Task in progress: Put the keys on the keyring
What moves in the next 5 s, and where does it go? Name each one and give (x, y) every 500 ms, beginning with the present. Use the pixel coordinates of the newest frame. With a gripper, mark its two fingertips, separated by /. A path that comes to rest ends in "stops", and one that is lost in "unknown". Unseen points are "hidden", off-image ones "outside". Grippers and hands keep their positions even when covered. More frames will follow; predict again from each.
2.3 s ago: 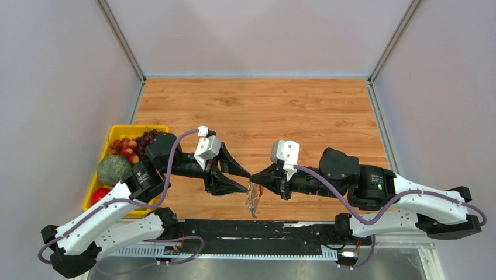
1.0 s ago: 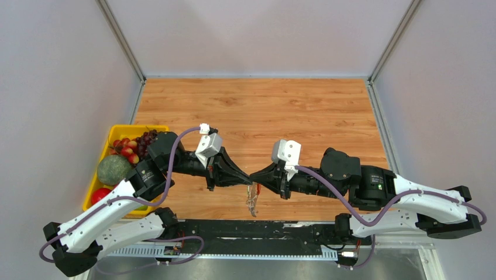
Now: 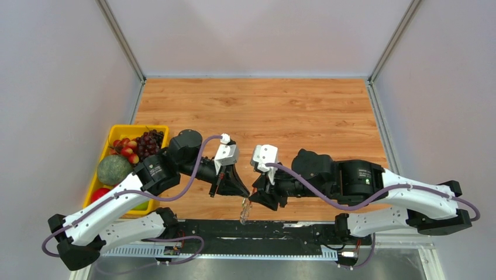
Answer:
metal keyring holder with red handle: (246, 207) (246, 209) (247, 211) (249, 210) (250, 206) (250, 205) (252, 203) (253, 204) (252, 197) stops
key with green tag: (245, 203) (243, 204) (241, 204) (243, 202) (246, 198) (247, 195) (248, 196) (248, 196) (247, 195) (245, 191) (245, 188)
robot's left gripper: (249, 195)/(249, 195) (245, 199)/(245, 199) (244, 199)/(244, 199) (243, 195)/(242, 199) (244, 188)/(243, 196) (247, 189)/(247, 191) (248, 190)/(248, 191) (248, 190)/(248, 191) (248, 188)/(247, 192) (248, 186)/(246, 192) (240, 173)/(239, 185)
robot's right gripper: (250, 197)/(253, 186) (245, 196)/(246, 190) (244, 195)/(244, 195) (245, 195)/(245, 195) (247, 190)/(247, 190) (250, 188)/(250, 188) (250, 187)/(250, 187) (247, 186)/(247, 186) (245, 181)/(245, 181) stops

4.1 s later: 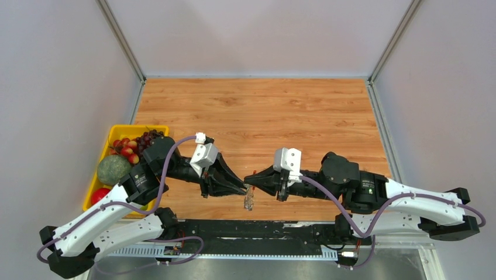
metal keyring holder with red handle: (250, 193) (250, 195) (251, 194) (251, 191) (250, 190) (248, 194) (247, 192) (246, 194) (248, 200) (249, 207) (248, 209)
key with green tag: (246, 193) (245, 190) (245, 188) (246, 188) (245, 186) (243, 190) (242, 191) (242, 191) (242, 195) (239, 202) (238, 203)
robot's left gripper: (247, 188)/(246, 192) (248, 183)/(246, 192) (236, 171)/(235, 184) (243, 170)/(242, 183) (246, 172)/(245, 183) (247, 175)/(245, 183) (247, 177)/(246, 182) (246, 180)/(246, 180) (248, 185)/(248, 185) (247, 196)/(247, 196) (245, 198)/(245, 198)
robot's right gripper: (244, 179)/(244, 179) (245, 181)/(245, 181) (247, 181)/(247, 181) (249, 179)/(249, 179) (247, 178)/(247, 178) (245, 178)/(245, 178) (244, 178)/(244, 178) (243, 176)/(243, 176) (252, 176)/(256, 162) (249, 197)/(252, 188) (246, 196)/(248, 190)

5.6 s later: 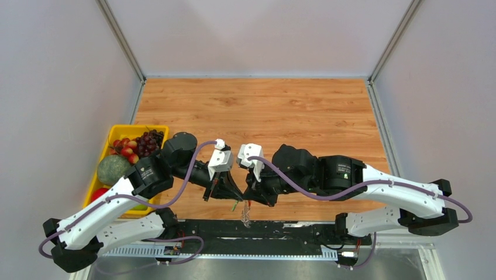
metal keyring holder with red handle: (247, 210) (246, 209) (248, 207) (250, 205) (250, 204) (250, 201) (252, 199) (250, 198) stops
key with green tag: (236, 205) (238, 205) (243, 202) (244, 200) (245, 198) (248, 197) (248, 200) (246, 197) (242, 196) stops
robot's left gripper: (243, 198)/(243, 198) (243, 194)/(241, 200) (244, 190)/(243, 196) (245, 189)/(244, 193) (245, 191)/(245, 191) (246, 189)/(246, 189) (248, 192)/(248, 192) (244, 189)/(242, 198) (242, 178)/(240, 190) (242, 180)/(242, 187) (243, 183)/(242, 189)
robot's right gripper: (244, 196)/(244, 196) (244, 195)/(244, 195) (245, 192)/(245, 192) (247, 191)/(247, 191) (248, 189)/(248, 189) (248, 186)/(248, 186) (246, 185)/(246, 185) (243, 184)/(243, 184) stops

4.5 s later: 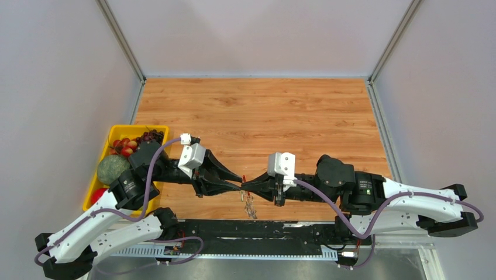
robot's left gripper: (242, 180)/(241, 187) (243, 183)/(242, 189) (241, 185)/(240, 190) (241, 188)/(241, 188) (246, 190)/(246, 190) (244, 198)/(244, 198) (242, 197)/(242, 197) (242, 197)/(242, 197) (242, 197)/(242, 197) (240, 193)/(238, 199) (239, 185)/(238, 192)
robot's right gripper: (241, 186)/(241, 186) (241, 183)/(241, 183) (238, 183)/(238, 183) (237, 184)/(237, 184) (246, 184)/(249, 175) (249, 190)/(251, 184) (244, 195)/(246, 190) (241, 195)/(242, 192) (242, 194)/(242, 193) (243, 192)/(243, 192) (243, 186)/(243, 186)

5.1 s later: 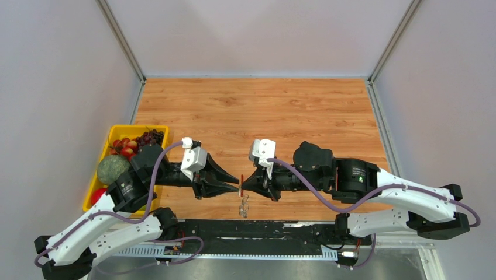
robot's left gripper: (240, 182)/(239, 188) (240, 180)/(240, 185) (241, 184)/(240, 188) (240, 187)/(240, 190) (240, 187)/(240, 190) (240, 188)/(240, 190) (240, 188)/(240, 190) (231, 185)/(230, 193) stops

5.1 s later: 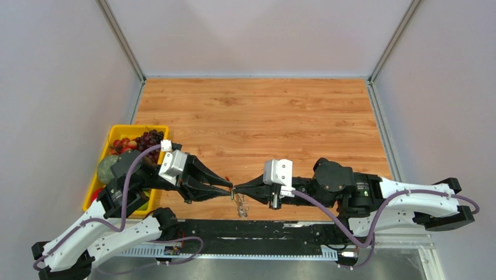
metal keyring holder with red handle: (238, 200) (238, 200) (240, 202) (242, 201) (242, 200) (240, 202) (241, 200) (239, 200) (240, 202) (242, 204) (243, 209)

